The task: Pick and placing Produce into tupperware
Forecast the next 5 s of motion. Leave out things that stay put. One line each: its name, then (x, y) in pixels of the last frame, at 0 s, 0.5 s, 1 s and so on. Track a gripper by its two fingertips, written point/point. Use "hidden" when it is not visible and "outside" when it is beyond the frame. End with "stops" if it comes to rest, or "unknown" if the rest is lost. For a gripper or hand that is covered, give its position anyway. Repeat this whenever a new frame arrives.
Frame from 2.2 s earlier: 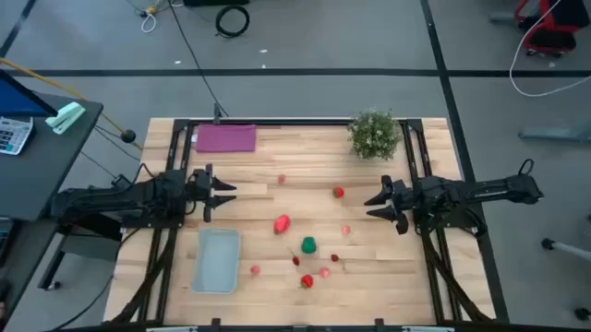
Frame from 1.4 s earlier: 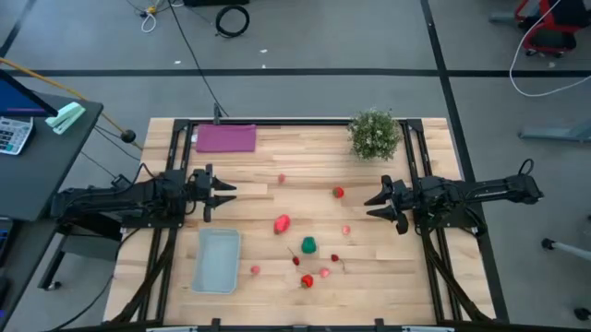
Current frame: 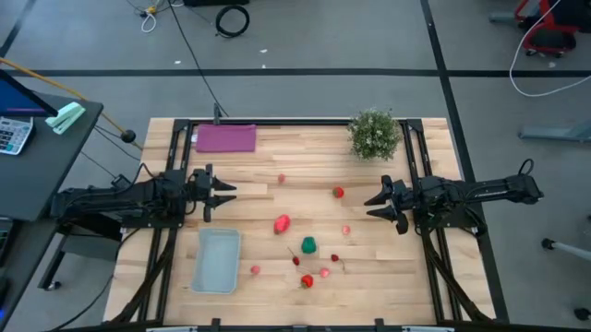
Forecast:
large red strawberry: (282, 224) (282, 224) (282, 224) (282, 224) (282, 224) (282, 224) (281, 228) (283, 229) (285, 230) (290, 231) (293, 230)
robot's left gripper: (236, 189)/(236, 197) (234, 178)/(234, 185) (230, 170)/(228, 180) (254, 176)/(256, 184) (271, 204)/(277, 211) (275, 216)/(281, 224) (282, 217)/(289, 225) (280, 223)/(288, 231) (276, 230)/(284, 238) (278, 228)/(285, 237) (284, 229)/(289, 240)

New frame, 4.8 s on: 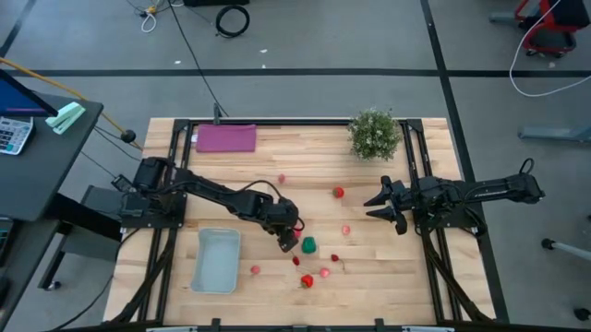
large red strawberry: (294, 231) (293, 228) (293, 226) (292, 224) (288, 222) (271, 220) hidden hidden hidden (216, 279) (217, 279)
robot's left gripper: (284, 230)/(290, 239) (284, 224)/(290, 237) (286, 221)/(293, 234) (288, 221)/(294, 233) (288, 221)/(295, 231) (275, 220)/(282, 230) (239, 241)/(247, 252) (212, 250)/(222, 263) (214, 253)/(220, 262) (232, 255)/(239, 264) (248, 265)/(253, 273)

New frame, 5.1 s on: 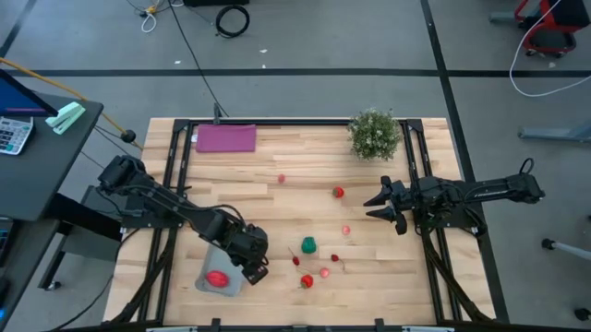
large red strawberry: (217, 279) (216, 279) (216, 275) (214, 276) (208, 274) (201, 270) (193, 266) (191, 266) (191, 266) (191, 266) hidden
grey plastic container: (223, 263) (223, 263) (221, 263) (218, 262) (213, 263) (205, 266) (197, 270) stops
robot's left gripper: (252, 267)/(257, 274) (264, 255)/(267, 264) (263, 259)/(264, 269) (252, 263)/(252, 274) (253, 264)/(254, 275) (253, 264)/(254, 274) (247, 263)/(248, 273) (242, 264)/(244, 273) (243, 268)/(243, 269) (243, 254)/(243, 255) (219, 269)/(219, 269)

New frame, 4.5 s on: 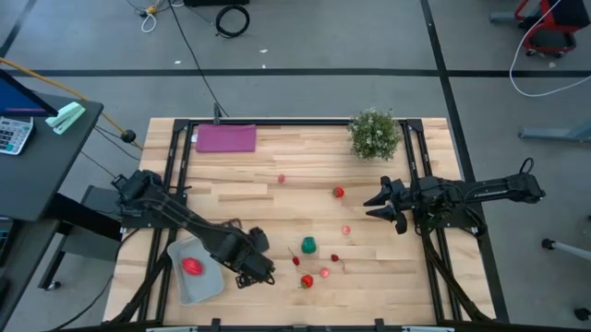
robot's left gripper: (243, 254)/(243, 255) (219, 269)/(219, 269) (215, 279)/(215, 279) (210, 286)/(211, 287) (202, 280)/(205, 282) (208, 270)/(215, 278) (213, 258)/(220, 264) (256, 238)/(261, 243) (274, 230)/(278, 235) (275, 229)/(278, 234) (277, 222)/(280, 225)
robot's right gripper: (365, 213)/(363, 205) (365, 213)/(363, 205) (365, 213)/(363, 205) (365, 213)/(363, 205) (365, 213)/(363, 205) (365, 213)/(363, 205) (365, 213)/(363, 205) (365, 213)/(363, 205) (365, 211)/(363, 203) (364, 214)/(362, 205) (352, 210)/(350, 199)

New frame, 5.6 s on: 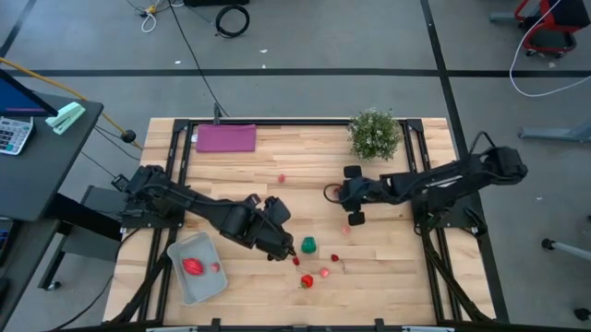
small red strawberry: (338, 192) hidden hidden hidden (291, 228) (238, 267) (217, 276) (217, 277) stops
robot's left gripper: (278, 221)/(280, 225) (278, 222)/(280, 225) (278, 222)/(280, 225) (278, 220)/(279, 221) (252, 200)/(253, 200) (237, 183)/(238, 184) stops
robot's right gripper: (335, 202)/(334, 192) (330, 197)/(330, 187) (331, 194)/(331, 187) (326, 186)/(326, 186) (287, 227)/(287, 227) (230, 272)/(230, 272) (209, 279)/(209, 279) (211, 276)/(210, 275) (217, 289)/(213, 281) (226, 290)/(222, 282) (317, 250)/(313, 243)

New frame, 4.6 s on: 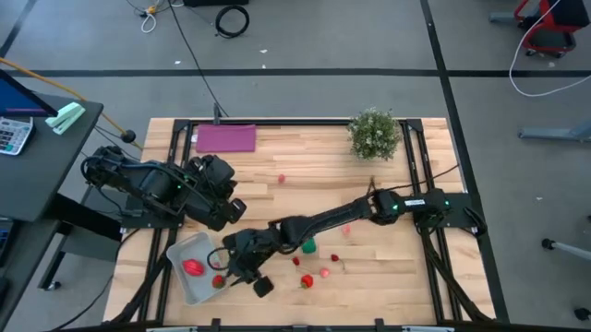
small pink fruit: (346, 230) (346, 230) (346, 230) (346, 230) (346, 230) (346, 230) (346, 230) (346, 230) (345, 230) (338, 230) (318, 245)
robot's left gripper: (237, 183)/(237, 183) (241, 188)/(242, 188) (259, 206)/(261, 209) (276, 182)/(282, 190) (280, 171)/(285, 179) (279, 170)/(285, 178) (279, 170)/(285, 179) (281, 172)/(287, 180) (274, 180)/(280, 187) (255, 182)/(260, 188) (249, 207)/(254, 212)
robot's right gripper: (231, 286)/(226, 278) (325, 245)/(322, 238) (362, 236)/(360, 229) (359, 243)/(357, 236) (350, 243)/(348, 236) (348, 241)/(346, 234) (351, 236)/(348, 220) (346, 235)/(344, 221) (346, 231)/(344, 223) (334, 232)/(334, 230) (314, 246)/(313, 244)

